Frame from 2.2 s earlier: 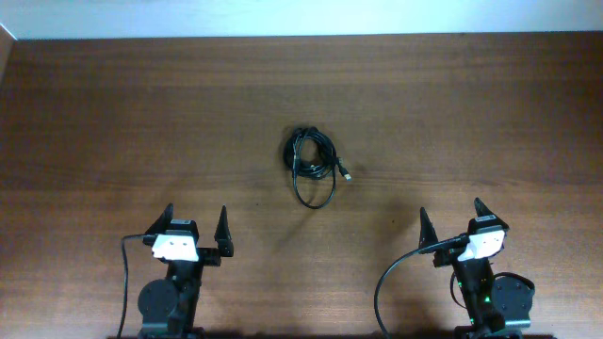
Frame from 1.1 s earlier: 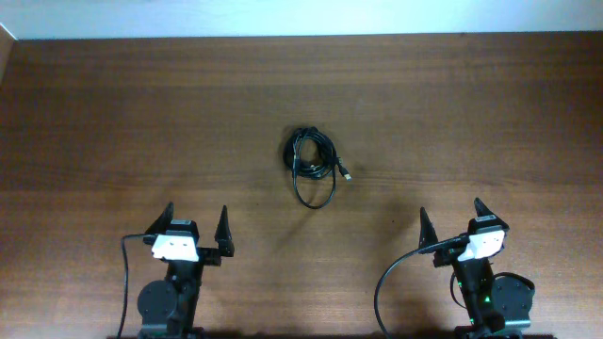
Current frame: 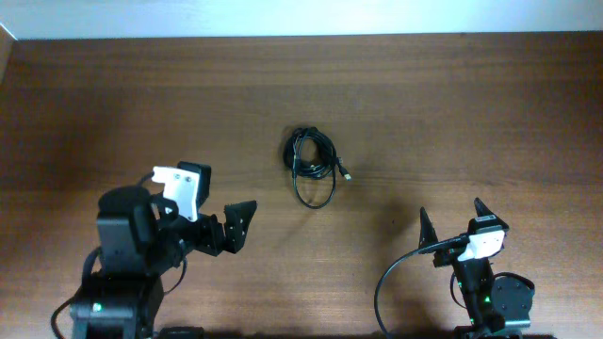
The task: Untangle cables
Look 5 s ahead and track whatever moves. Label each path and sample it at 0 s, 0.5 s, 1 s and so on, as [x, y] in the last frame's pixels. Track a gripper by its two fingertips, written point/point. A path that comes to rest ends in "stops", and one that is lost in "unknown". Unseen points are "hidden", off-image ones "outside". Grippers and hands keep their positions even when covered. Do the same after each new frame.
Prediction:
black cable with gold plug: [310, 154] [310, 154] [310, 154] [306, 161] [297, 178] [293, 187] [293, 187] [291, 189] [288, 188] [307, 197] [324, 205]
thick black cable: [314, 165] [314, 165] [314, 165] [311, 172] [302, 188] [305, 196] [306, 197] [305, 195] [302, 192] [317, 209] [331, 222]
thin black cable: [309, 155] [309, 155] [309, 155] [306, 162] [298, 180] [294, 189] [294, 189] [292, 190] [290, 190] [309, 200] [326, 209]
robot's left gripper: [209, 191]/[254, 203] [220, 191]/[257, 195] [271, 137]/[306, 151] [284, 136]/[310, 146] [283, 168]/[283, 168] [260, 164]/[297, 164] [272, 159]/[296, 164] [284, 170]/[284, 170] [268, 168]/[268, 168] [295, 176]/[295, 176] [323, 183]/[323, 183]
robot's right gripper: [424, 208]/[474, 200] [424, 208]/[474, 200] [424, 208]/[474, 200] [424, 208]/[474, 200] [424, 208]/[474, 200] [424, 208]/[474, 200] [424, 208]/[474, 200] [424, 208]/[474, 200] [419, 210]/[466, 200] [380, 242]/[394, 229] [344, 221]/[354, 216]

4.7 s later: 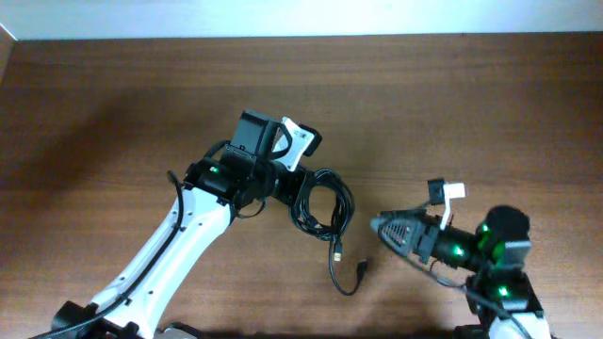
black cable with gold plug: [320, 203] [327, 206] [264, 169] [287, 193] [287, 193] [290, 194] [301, 203] [315, 215] [270, 189] [282, 185] [272, 193]
thick black cable: [328, 220] [334, 223] [285, 171] [303, 189] [303, 189] [305, 190] [316, 204] [329, 222] [282, 186] [287, 177] [278, 184]
thin black cable: [322, 207] [328, 210] [266, 172] [287, 196] [287, 196] [290, 197] [302, 207] [316, 219] [271, 192] [282, 187] [273, 194]
robot's left gripper: [315, 180]/[315, 180] [325, 184]/[325, 184] [245, 143]/[245, 143] [248, 166]/[288, 160] [243, 175]/[281, 171] [260, 179]/[274, 177] [269, 180]/[269, 180] [300, 198]/[300, 198] [268, 173]/[268, 173] [280, 159]/[291, 160] [218, 185]/[259, 174]
robot's right gripper: [373, 222]/[381, 215] [350, 207]/[350, 207] [346, 245]/[346, 245] [347, 243]/[356, 243] [344, 244]/[360, 244] [344, 245]/[361, 246] [341, 237]/[359, 235] [346, 208]/[361, 203] [380, 207]/[380, 207] [386, 211]/[390, 213] [383, 212]/[393, 217]

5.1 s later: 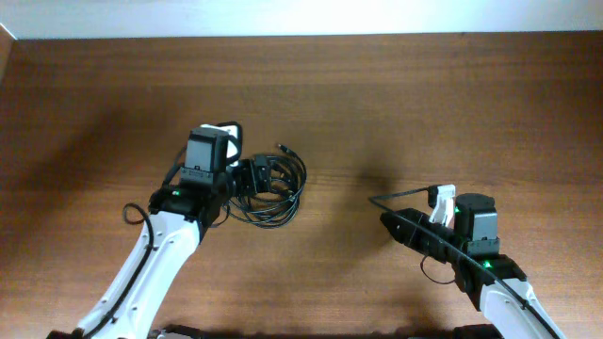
black cable with gold plug: [268, 195] [270, 196] [280, 176] [309, 181] [309, 182] [290, 180] [277, 177] [283, 168] [282, 163] [263, 169] [255, 190]
thick black cable: [274, 186] [277, 186] [285, 170] [314, 175] [315, 183] [298, 194] [286, 203] [291, 204] [288, 200] [273, 206] [267, 220]
thin black cable: [269, 196] [272, 198] [282, 177] [311, 182] [313, 188] [297, 196] [286, 203] [291, 205] [289, 201] [273, 205] [267, 217]
robot's left gripper: [230, 170]/[270, 166] [257, 186]/[266, 186] [268, 161]/[268, 161] [287, 166]/[287, 166] [272, 152]/[272, 152] [247, 154]/[247, 154] [232, 146]/[232, 146] [245, 133]/[245, 133] [242, 128]/[242, 128] [217, 128]/[217, 128] [213, 158]/[213, 158]
robot's right gripper: [383, 217]/[394, 223] [384, 218]/[395, 225] [380, 224]/[390, 231] [327, 214]/[338, 218] [356, 225]/[356, 225] [393, 231]/[394, 231] [357, 200]/[383, 205] [316, 186]/[341, 195] [339, 158]/[339, 158] [342, 169]/[346, 171] [292, 204]/[307, 205]

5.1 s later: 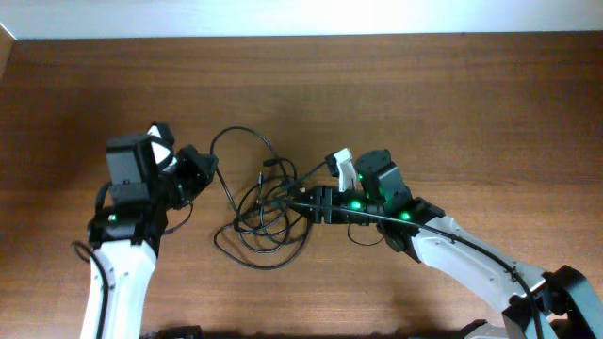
black cable with gold plug: [254, 193] [269, 176] [276, 162] [260, 132] [176, 109] [114, 68] [53, 26] [46, 73] [77, 87] [85, 91] [85, 91]
thick black cable: [266, 222] [275, 213] [289, 207] [336, 208] [382, 204] stops
thin black cable: [266, 218] [277, 209] [291, 204] [338, 212] [385, 218] stops
robot's left gripper: [215, 159]/[215, 159] [240, 131]/[240, 131] [239, 129]/[239, 129] [202, 116]/[202, 116] [118, 117]/[118, 117] [93, 144]/[93, 144] [58, 94]/[58, 94] [49, 107]/[49, 107] [41, 130]/[78, 101] [43, 99]/[87, 74] [162, 148]/[194, 126]
robot's right gripper: [292, 204]/[308, 204] [300, 182]/[318, 184] [312, 165]/[327, 172] [352, 187]/[368, 195] [409, 188]/[424, 200] [402, 191]/[435, 215] [402, 192]/[435, 216] [402, 192]/[435, 216] [402, 192]/[435, 216] [402, 192]/[435, 216] [393, 183]/[424, 207]

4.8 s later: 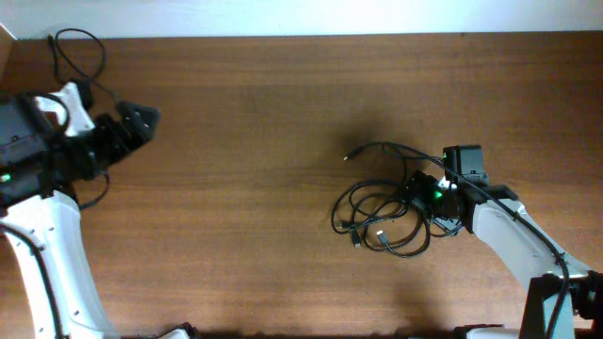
thick black cable: [382, 204] [382, 204] [382, 204] [382, 204] [368, 157] [355, 111] [357, 101] [353, 52] [303, 52] [214, 61] [91, 86]
thin black cable: [384, 218] [384, 218] [384, 218] [384, 218] [365, 191] [346, 166] [346, 169] [354, 139] [402, 138] [461, 138] [466, 137]
robot's left gripper: [129, 139]/[161, 114] [195, 153]/[230, 136] [284, 170]/[325, 163] [339, 204]/[367, 185] [360, 210]/[360, 210] [335, 100]/[335, 100] [329, 77]/[329, 77] [333, 12]/[333, 12] [300, 22]/[300, 22] [106, 31]/[106, 31] [35, 58]/[35, 58]
robot's right gripper: [402, 190]/[435, 214] [371, 175]/[395, 195] [468, 165]/[513, 189] [471, 198]/[518, 223] [470, 205]/[517, 231] [441, 201]/[485, 225] [396, 178]/[430, 194] [355, 153]/[389, 145] [356, 135]/[357, 134] [540, 133]/[540, 133] [524, 128]/[524, 129]

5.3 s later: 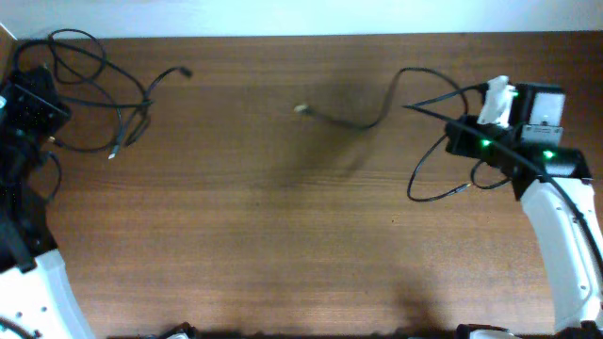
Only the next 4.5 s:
thick black cable: [106, 89] [127, 91] [121, 100] [125, 102] [118, 79] [132, 59] [184, 88] [182, 98] [178, 105] [178, 105]
thin black cable: [405, 132] [398, 168] [350, 191] stops
robot's left gripper: [47, 73]/[47, 73] [79, 68]/[79, 68] [85, 74]/[85, 74] [85, 74]/[85, 74] [83, 68]/[83, 68] [111, 0]/[111, 0] [142, 84]/[143, 84] [112, 66]/[149, 50] [119, 80]/[158, 62] [193, 119]/[227, 100]
robot's right gripper: [451, 128]/[451, 128] [409, 148]/[410, 148] [375, 150]/[416, 149] stops

